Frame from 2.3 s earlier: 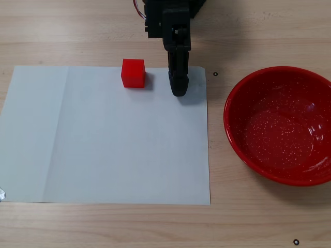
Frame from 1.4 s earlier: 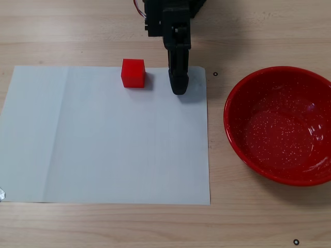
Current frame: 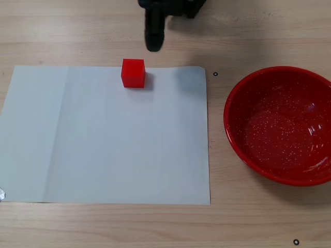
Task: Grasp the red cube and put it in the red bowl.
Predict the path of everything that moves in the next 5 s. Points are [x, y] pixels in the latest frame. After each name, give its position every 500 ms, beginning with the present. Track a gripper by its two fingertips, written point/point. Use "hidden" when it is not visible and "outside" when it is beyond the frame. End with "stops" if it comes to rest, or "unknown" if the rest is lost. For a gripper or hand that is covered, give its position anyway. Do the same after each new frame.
black robot gripper: [154, 48]/[154, 51] [146, 50]/[145, 53] [137, 53]/[136, 55] [131, 55]/[130, 60] [132, 57]/[131, 74] [133, 58]/[132, 85] [134, 59]/[133, 90] [133, 61]/[132, 92] [133, 62]/[132, 92] [133, 62]/[132, 89] [133, 57]/[131, 86]

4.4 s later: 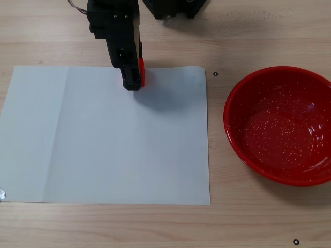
red cube: [133, 72] [132, 69] [131, 66] [167, 66] [226, 68] [277, 90] [290, 115] [287, 122] [283, 130] [281, 136] [281, 136]
black robot gripper: [133, 63]/[132, 89] [133, 58]/[131, 86] [133, 54]/[130, 83] [166, 52]/[170, 82] [219, 52]/[239, 81] [268, 75]/[293, 103] [280, 98]/[304, 127] [281, 101]/[299, 120] [282, 103]/[293, 114] [273, 102]/[279, 105] [229, 87]/[233, 90]

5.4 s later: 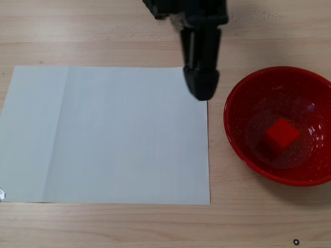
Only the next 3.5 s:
black robot gripper: [201, 96]/[204, 99] [189, 101]/[191, 104] [184, 103]/[185, 106] [184, 99]/[184, 102] [181, 95]/[181, 98] stops

